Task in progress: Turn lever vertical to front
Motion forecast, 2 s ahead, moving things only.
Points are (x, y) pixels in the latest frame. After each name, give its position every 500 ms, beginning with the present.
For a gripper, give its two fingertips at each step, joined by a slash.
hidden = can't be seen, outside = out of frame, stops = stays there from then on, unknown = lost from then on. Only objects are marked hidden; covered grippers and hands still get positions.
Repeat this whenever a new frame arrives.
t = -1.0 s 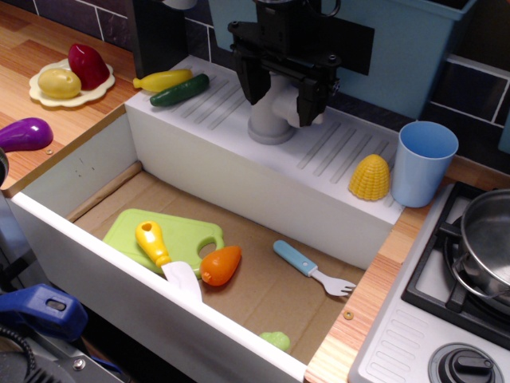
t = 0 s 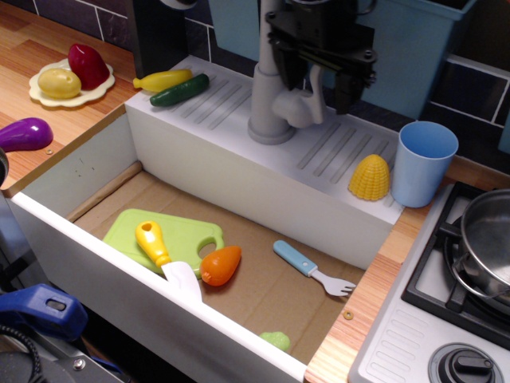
gray faucet lever: (307, 100) (307, 100) (307, 100) (304, 103) (300, 110)
black robot gripper: (292, 89)/(342, 113) (302, 67)/(350, 91) (309, 83)/(325, 93) (297, 96)/(312, 102) (289, 117)/(305, 121)

